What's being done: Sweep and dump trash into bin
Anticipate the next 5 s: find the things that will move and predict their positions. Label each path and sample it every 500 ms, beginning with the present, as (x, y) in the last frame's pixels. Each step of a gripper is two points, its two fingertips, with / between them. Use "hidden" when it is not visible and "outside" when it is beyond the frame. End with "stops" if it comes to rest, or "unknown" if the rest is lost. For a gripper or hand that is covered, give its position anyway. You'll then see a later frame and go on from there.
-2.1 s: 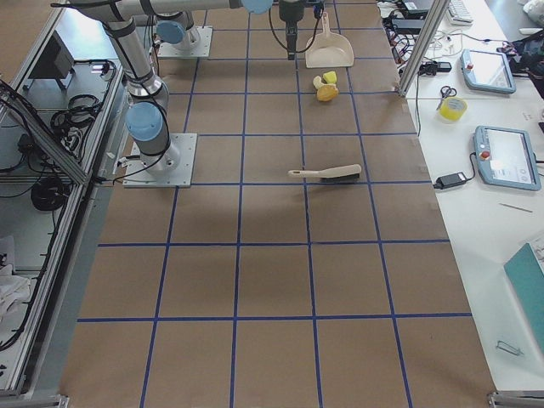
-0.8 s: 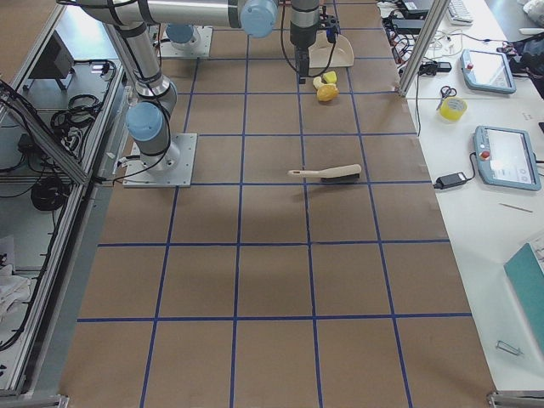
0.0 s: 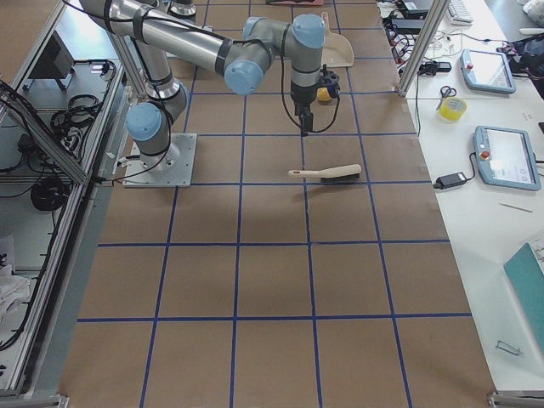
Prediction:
beige hand brush with dark bristles: (327, 173) (327, 173) (327, 173) (327, 173) (328, 172) (331, 168) (333, 164) (334, 144) (334, 124) (328, 114) (322, 103)
robot's left gripper: outside (330, 5)/(314, 5) (333, 12)/(318, 11) (333, 17)/(317, 17) (334, 20)/(317, 19) (335, 22)/(318, 22) (334, 24)/(317, 24) (333, 25)/(317, 25) (326, 28)/(320, 28) stops
robot's right gripper: (299, 128)/(305, 148) (303, 147)/(309, 167) (305, 158)/(313, 178) (303, 163)/(311, 183) (302, 168)/(309, 184) (303, 175)/(306, 181) (308, 168)/(309, 174) (316, 142)/(316, 147) (311, 122)/(311, 127) (305, 110)/(305, 115) (301, 98)/(300, 102)

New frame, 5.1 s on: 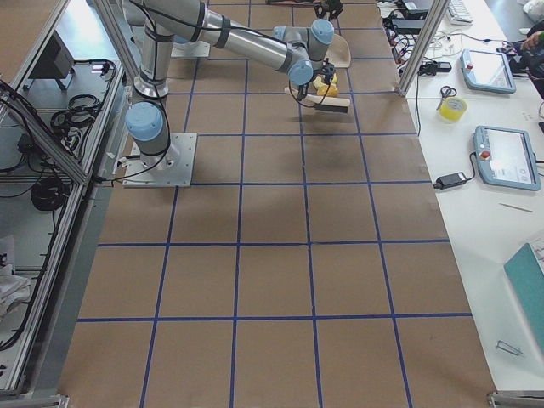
beige hand brush with dark bristles: (320, 100) (318, 92) (318, 82) (317, 72) (316, 60) (315, 47) (319, 44) (331, 55) (334, 67) (335, 78) (326, 73)
yellow sponge piece: (330, 77) (331, 77) (330, 70) (329, 62) (328, 58) (328, 58) (328, 58) hidden hidden hidden (327, 59)
orange potato-like lump: (327, 93) (329, 89) (332, 79) (335, 69) (339, 63) (342, 63) stops
pale curved food scrap: (320, 83) (320, 83) (320, 76) (321, 69) stops
robot's right gripper: (299, 95)/(299, 100) (297, 88)/(296, 92) (300, 74)/(299, 78) (299, 61)/(297, 65) (296, 47)/(295, 52) (293, 36)/(291, 40) (296, 36)/(294, 40) (311, 52)/(310, 56) (317, 67)/(317, 71) (316, 76)/(316, 80) (305, 72)/(305, 76)

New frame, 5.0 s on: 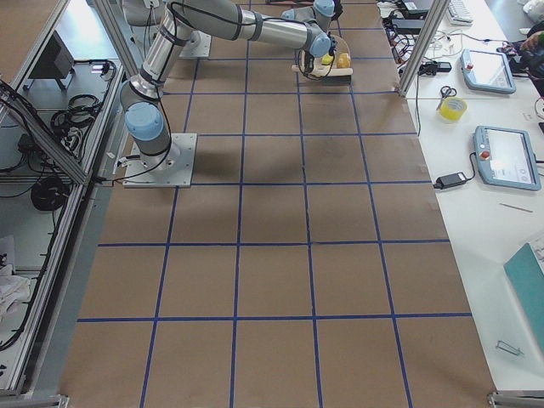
beige hand brush with dark bristles: (326, 73) (322, 67) (318, 60) (314, 54) (318, 64) (323, 80) (326, 110) (329, 140) (330, 158) (330, 164) (329, 170)
yellow sponge piece: (327, 59) (326, 55) (325, 51) (324, 48) (324, 45) (324, 43) hidden hidden hidden hidden hidden
orange potato-like lump: (343, 62) (341, 57) (338, 52) (335, 47) (338, 43) (340, 41) hidden hidden hidden hidden hidden
pale curved food scrap: (320, 68) (318, 62) (316, 56) (314, 50) (318, 49) (320, 49) hidden hidden hidden hidden hidden
robot's left gripper: (327, 28)/(321, 28) (327, 29)/(321, 28) (327, 28)/(321, 28) (327, 28)/(321, 28) (328, 27)/(322, 26) (330, 18)/(324, 18) outside outside outside outside outside
robot's right gripper: (305, 71)/(305, 75) (296, 64)/(297, 68) (292, 53)/(292, 57) (294, 52)/(294, 56) (300, 58)/(300, 62) (299, 77)/(299, 82) (308, 116)/(308, 121) (307, 151)/(307, 156) (305, 160)/(306, 165) (304, 164)/(305, 169) (305, 168)/(306, 173)

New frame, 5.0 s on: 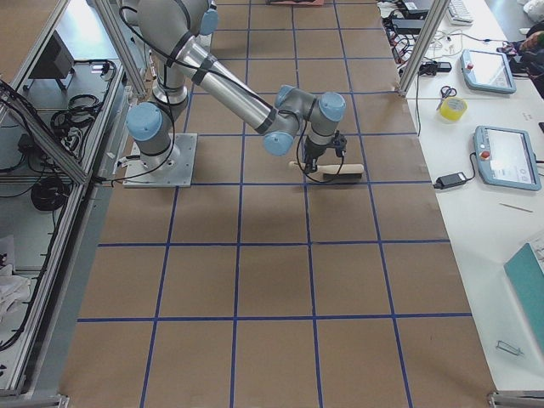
robot's right gripper: (305, 168)/(306, 173) (306, 166)/(307, 175) (311, 148)/(312, 167) (304, 121)/(301, 141) (306, 93)/(306, 111) (304, 68)/(305, 86) (299, 57)/(302, 75) (294, 55)/(297, 73) (290, 57)/(293, 74) stops

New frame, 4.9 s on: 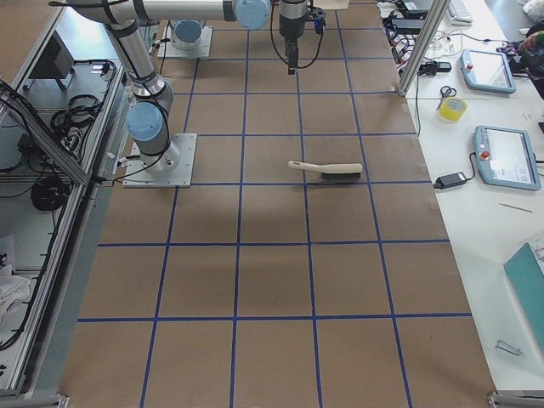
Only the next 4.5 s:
beige dustpan: (326, 0) (324, 21) (323, 40) (323, 44) (323, 49) stops
robot's left gripper: outside (321, 15)/(315, 14) (321, 21)/(315, 20) (322, 25)/(316, 24) (323, 28)/(317, 27) (325, 28)/(317, 27) (322, 22)/(312, 21) (316, 14)/(302, 16) outside outside

